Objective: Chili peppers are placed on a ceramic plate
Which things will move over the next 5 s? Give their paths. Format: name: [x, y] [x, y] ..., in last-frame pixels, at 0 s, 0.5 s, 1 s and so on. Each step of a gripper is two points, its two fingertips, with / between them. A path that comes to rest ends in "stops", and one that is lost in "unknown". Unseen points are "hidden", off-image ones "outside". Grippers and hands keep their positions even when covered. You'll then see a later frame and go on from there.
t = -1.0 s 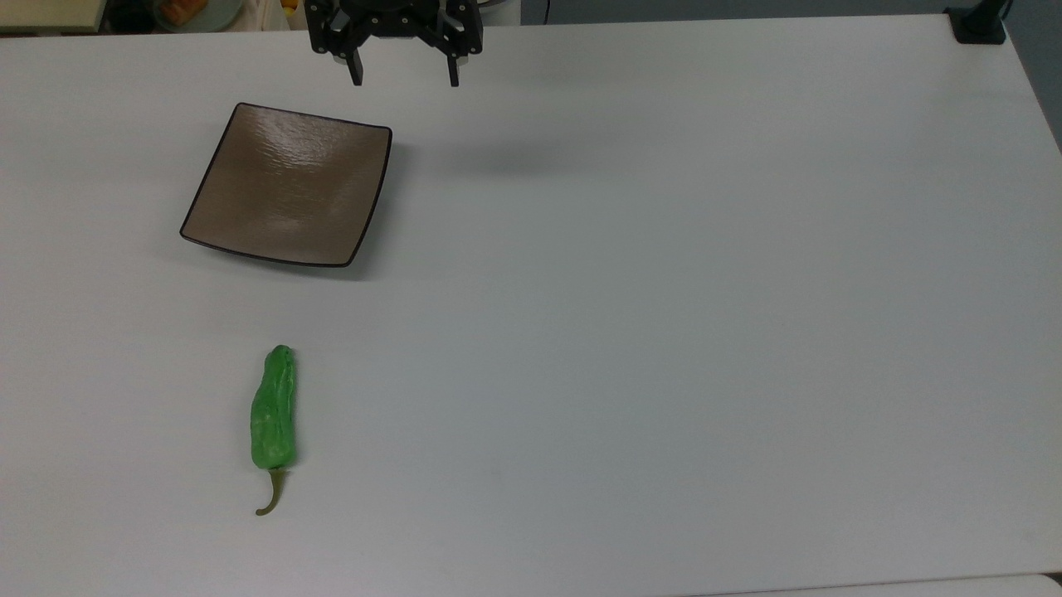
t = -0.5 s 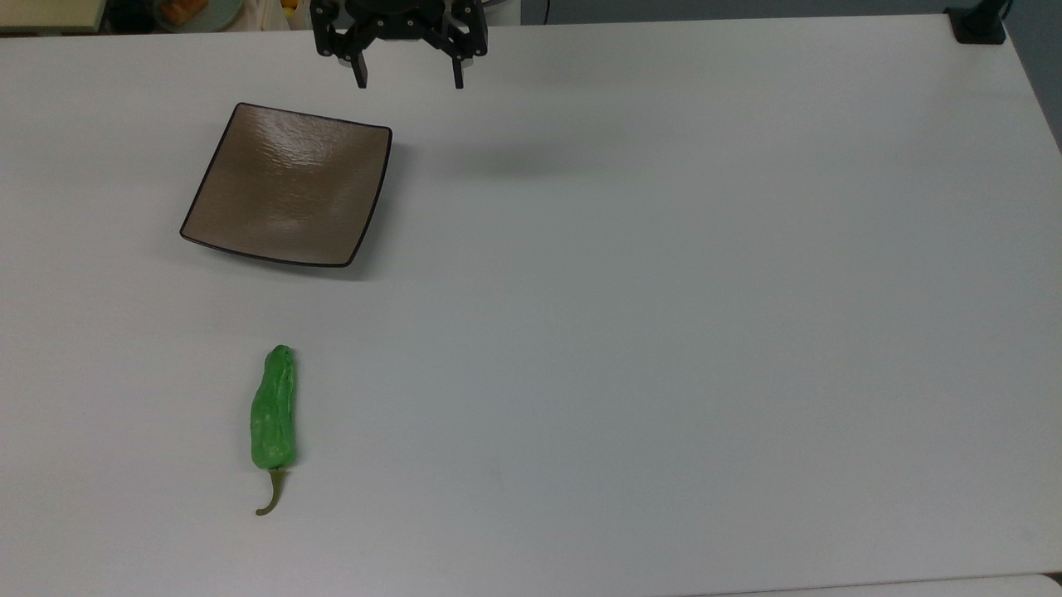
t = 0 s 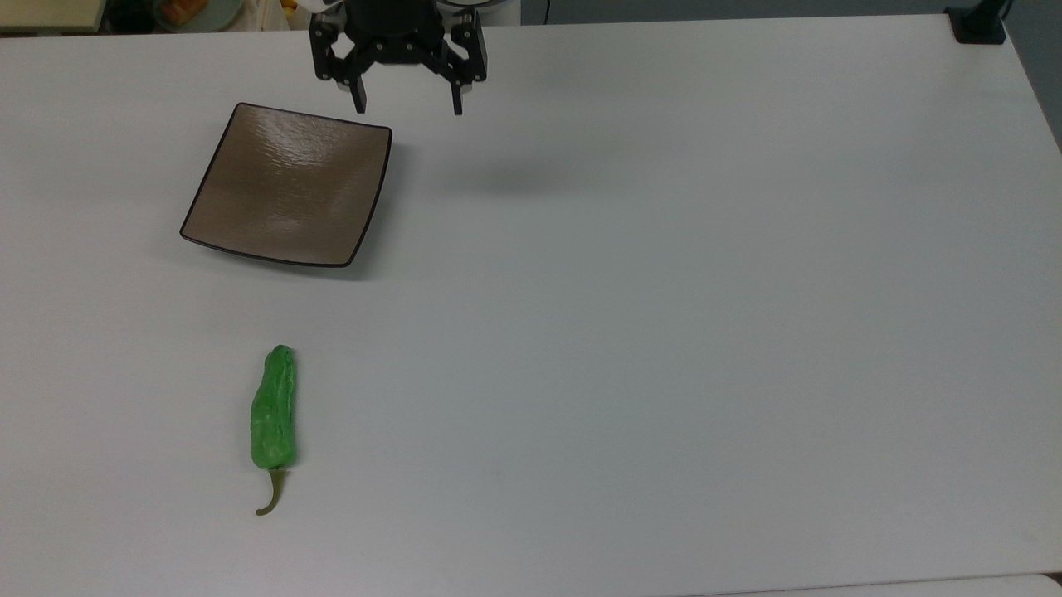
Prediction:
green chili pepper: [274, 423] [274, 423] [274, 423] [274, 423] [274, 423] [274, 423] [271, 425] [265, 429] [246, 375] [243, 284] [270, 213]
gripper: [366, 110]/[454, 112] [357, 169]/[447, 174] [272, 240]/[359, 255] [238, 305]/[319, 323] [227, 361]/[305, 380] [227, 398]/[303, 417] [250, 421]/[290, 431] [254, 425]/[284, 432] [229, 373]/[261, 381] [229, 266]/[260, 273] [255, 203]/[285, 210]

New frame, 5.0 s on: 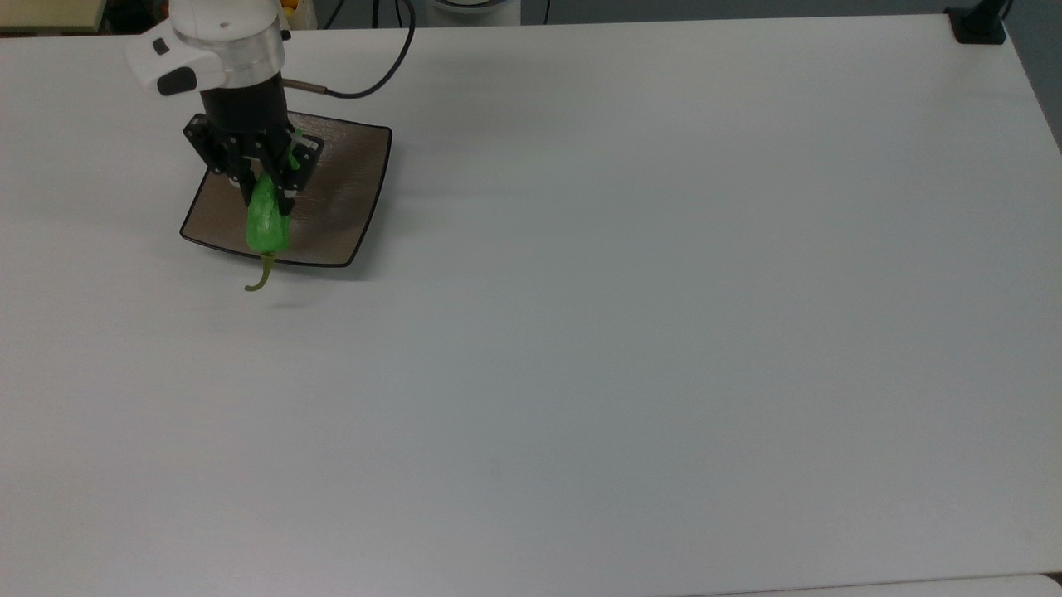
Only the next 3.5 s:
gripper: [255, 203]/[285, 209] [252, 181]/[284, 188] [234, 168]/[306, 183] [235, 163]/[309, 177] [295, 117]/[378, 124] [412, 115]/[499, 113] [430, 84]/[518, 80] [410, 71]/[498, 69]

